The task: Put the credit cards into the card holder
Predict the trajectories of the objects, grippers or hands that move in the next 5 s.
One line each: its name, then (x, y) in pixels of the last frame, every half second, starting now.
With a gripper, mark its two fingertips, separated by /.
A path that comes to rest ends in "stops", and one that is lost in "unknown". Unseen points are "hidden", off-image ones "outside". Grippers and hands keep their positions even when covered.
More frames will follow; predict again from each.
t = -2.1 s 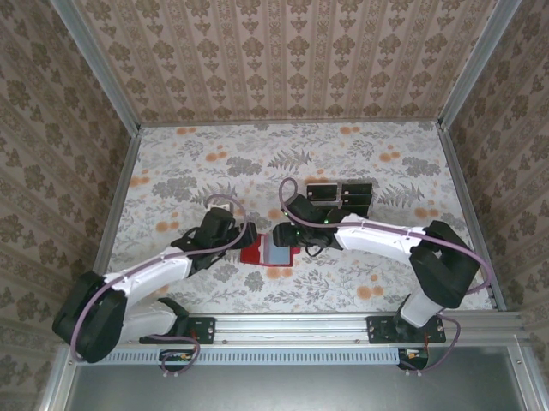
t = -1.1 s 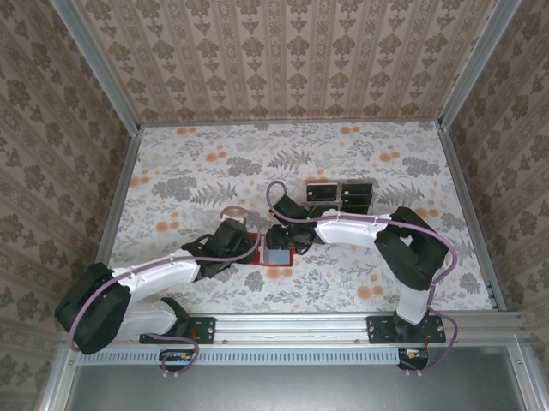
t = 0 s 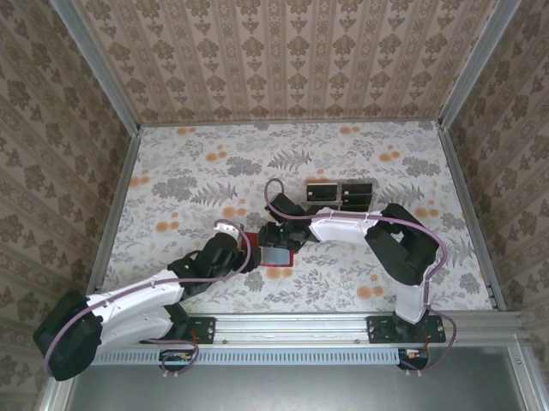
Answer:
robot's left gripper: (236, 247)/(257, 250) (242, 252)/(263, 257) (250, 247)/(270, 253) (249, 250)/(264, 254) (249, 250)/(264, 253) (249, 250)/(264, 253) (249, 249)/(264, 253) (249, 250)/(263, 253) (249, 249)/(264, 253) (237, 238)/(262, 244) (239, 244)/(264, 251)
robot's right gripper: (263, 242)/(277, 244) (262, 242)/(275, 244) (261, 242)/(275, 244) (260, 241)/(274, 243) (267, 237)/(282, 240) (267, 239)/(282, 243) (267, 239)/(281, 242) (270, 240)/(284, 243) (266, 239)/(280, 242) (260, 234)/(274, 237) (253, 230)/(267, 233)

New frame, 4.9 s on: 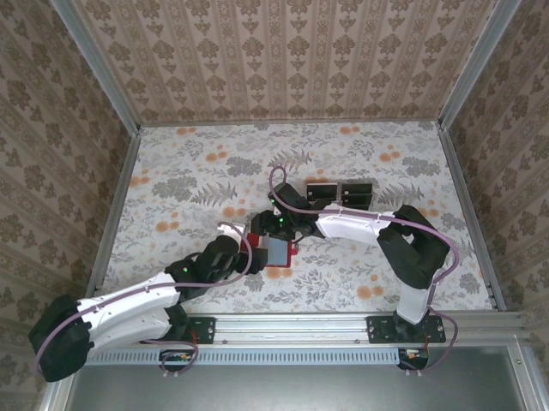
robot's left gripper: (238, 243)/(263, 249) (240, 245)/(265, 252) (218, 251)/(245, 252) (213, 249)/(243, 249) (215, 231)/(244, 229) (216, 234)/(245, 232) (217, 234)/(246, 232) stops
robot's right gripper: (254, 230)/(268, 233) (250, 229)/(264, 233) (246, 230)/(260, 233) (277, 204)/(293, 203) (310, 209)/(322, 201) (318, 210)/(327, 202) (320, 202)/(327, 196) (322, 201)/(326, 197) (318, 198)/(318, 198) (314, 195)/(319, 188) (316, 212)/(322, 205)

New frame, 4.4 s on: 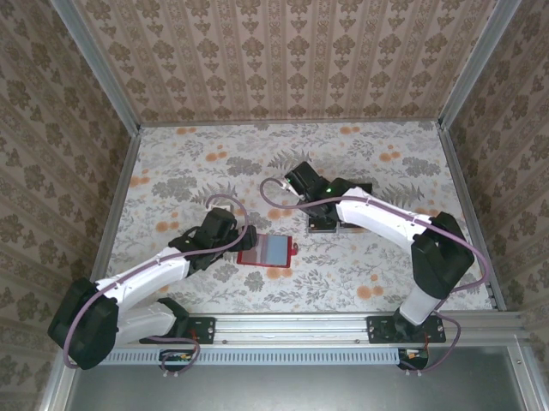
black credit card: (323, 223) (323, 223) (323, 223) (323, 223) (323, 223) (321, 223) (312, 217) (306, 214) stops
clear rack of black cards: (339, 207) (339, 207) (339, 207) (339, 207) (339, 207) (338, 207) (331, 202) (325, 199) stops
robot's right gripper: (313, 195)/(317, 189) (315, 209)/(321, 201) (318, 218)/(324, 210) (317, 219)/(324, 211) (318, 222)/(322, 216) (321, 218)/(321, 217) (311, 210)/(311, 210) (304, 208)/(307, 204) (306, 206)/(306, 205) (307, 206)/(307, 206) (305, 207)/(308, 201)

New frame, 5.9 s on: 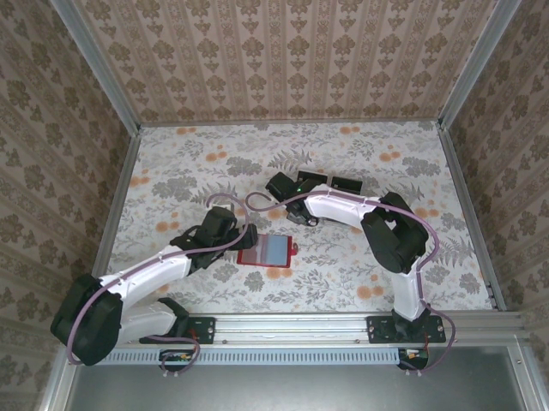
red card holder: (264, 250) (264, 250) (264, 250) (264, 250) (264, 250) (264, 250) (264, 250) (269, 249) (279, 247) stops
black credit card: (307, 214) (306, 213) (306, 210) (304, 209) (297, 210) (281, 227) (269, 246) (274, 246) (284, 242) (285, 238) (288, 236)
robot's left gripper: (222, 233)/(251, 231) (222, 233)/(251, 231) (222, 233)/(251, 231) (223, 233)/(251, 231) (219, 233)/(247, 231) (215, 239)/(243, 237) (214, 240)/(243, 238) (215, 240)/(243, 238) (222, 244)/(250, 243) (230, 241)/(258, 243) (232, 246)/(261, 250)
robot's right gripper: (308, 209)/(309, 206) (306, 205)/(306, 205) (306, 204)/(306, 204) (304, 196)/(304, 196) (297, 200)/(297, 200) (283, 236)/(283, 236) (274, 244)/(274, 244) (282, 244)/(282, 244) (290, 241)/(290, 241) (290, 237)/(290, 237) (294, 237)/(294, 237)

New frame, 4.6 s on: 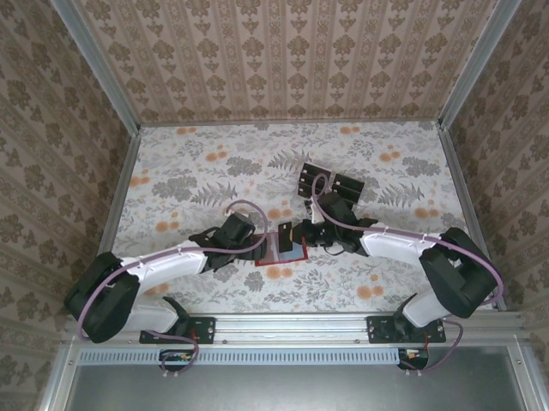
robot's left gripper: (231, 241)/(260, 244) (230, 247)/(259, 251) (227, 249)/(256, 252) (225, 247)/(254, 249) (225, 247)/(254, 249) (224, 247)/(254, 249) (224, 247)/(253, 248) (220, 248)/(250, 249) (225, 247)/(255, 251) stops

